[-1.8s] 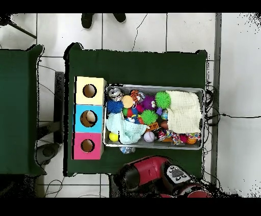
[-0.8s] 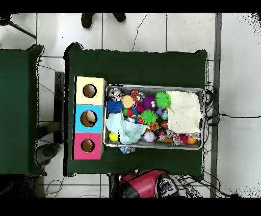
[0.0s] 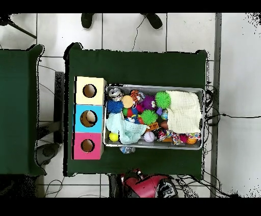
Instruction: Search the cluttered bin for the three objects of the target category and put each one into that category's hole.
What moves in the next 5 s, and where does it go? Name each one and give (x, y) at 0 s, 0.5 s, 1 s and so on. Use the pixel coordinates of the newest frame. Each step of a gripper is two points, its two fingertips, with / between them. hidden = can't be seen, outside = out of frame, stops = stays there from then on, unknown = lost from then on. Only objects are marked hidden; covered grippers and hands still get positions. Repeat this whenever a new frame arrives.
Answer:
gripper: (132, 169)/(132, 169) (133, 169)/(133, 169) (133, 169)/(133, 169) (133, 169)/(133, 169) (132, 169)/(135, 168) (130, 170)/(137, 167) (130, 171)/(138, 168) (130, 172)/(137, 169) (128, 175)/(135, 172) (125, 180)/(131, 177) (125, 180)/(132, 177)

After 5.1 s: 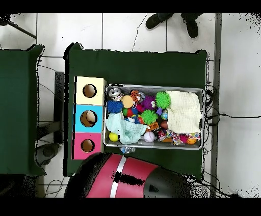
gripper: (126, 180)/(132, 177) (128, 178)/(134, 176) (128, 174)/(134, 172) (128, 174)/(134, 172) (128, 174)/(134, 172) (129, 175)/(136, 173) (129, 175)/(136, 174) (129, 177)/(136, 175) (132, 179)/(138, 178) (133, 179)/(139, 178) (134, 175)/(141, 174)

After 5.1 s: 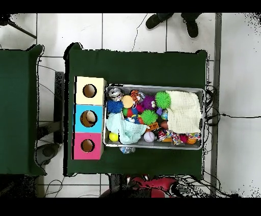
gripper: (134, 175)/(141, 174) (131, 178)/(138, 176) (128, 184)/(135, 182) (127, 187)/(135, 185) (127, 186)/(135, 185) (127, 187)/(134, 186) (126, 191)/(133, 190) (126, 184)/(133, 182) (118, 160)/(125, 158) (120, 163)/(127, 161) (121, 167)/(128, 165)

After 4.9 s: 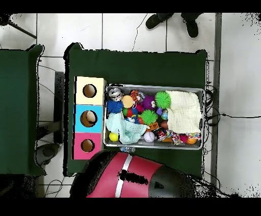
crushed clear plastic bottle: (128, 149) (128, 149) (128, 149) (127, 148) (126, 147) (126, 147) (125, 146) (125, 146) (125, 146) (125, 146) (124, 143)
gripper: (121, 167)/(128, 165) (121, 161)/(128, 160) (121, 152)/(128, 150) (121, 152)/(128, 149) (121, 151)/(128, 149) (121, 150)/(128, 148) (121, 150)/(128, 147) (121, 149)/(128, 147) stops

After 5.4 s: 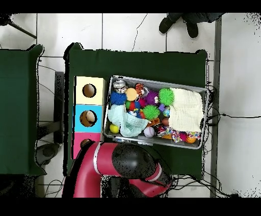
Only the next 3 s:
gripper: (120, 144)/(127, 141) (120, 144)/(127, 141) (120, 145)/(127, 142) (122, 146)/(129, 144) (126, 150)/(133, 148) stops

